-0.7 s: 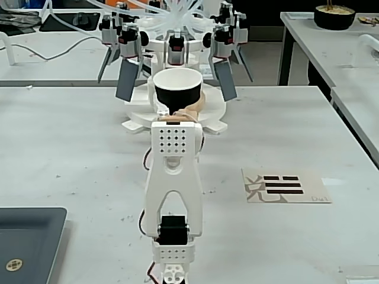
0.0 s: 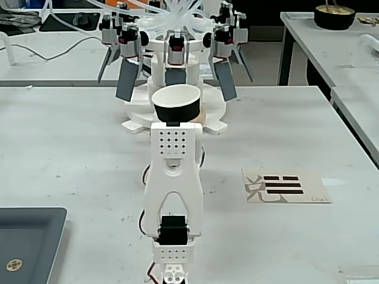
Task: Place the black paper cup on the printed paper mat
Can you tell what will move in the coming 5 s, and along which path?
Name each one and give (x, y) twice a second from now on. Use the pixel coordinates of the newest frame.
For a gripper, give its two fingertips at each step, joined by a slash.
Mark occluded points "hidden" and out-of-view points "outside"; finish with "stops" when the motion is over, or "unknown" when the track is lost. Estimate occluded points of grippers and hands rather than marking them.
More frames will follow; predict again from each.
black paper cup: (176, 114) (178, 119) (179, 124) (194, 126) (228, 131) (257, 139) (274, 139) (282, 145) (285, 151) (288, 156) (287, 156)
gripper: (184, 119)/(182, 119) (184, 120)/(182, 120) (183, 136)/(181, 136) (196, 133)/(194, 133) (235, 143)/(232, 142) (259, 139)/(257, 139) (274, 140)/(273, 140) (287, 147)/(286, 146) (290, 156)/(289, 156) (291, 157)/(283, 154) (308, 168)/(281, 155)

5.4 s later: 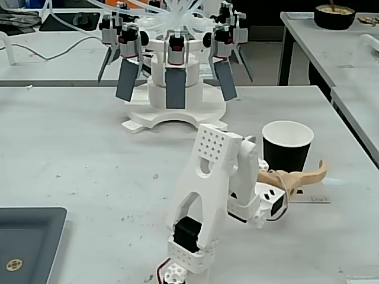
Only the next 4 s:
gripper: (301, 167)/(270, 152) (283, 160)/(249, 145) (262, 152)/(228, 141) (206, 133)/(178, 130) (176, 123)/(153, 123) (176, 106)/(155, 106) (179, 97)/(164, 97) (184, 99)/(175, 99) (184, 101)/(178, 101)

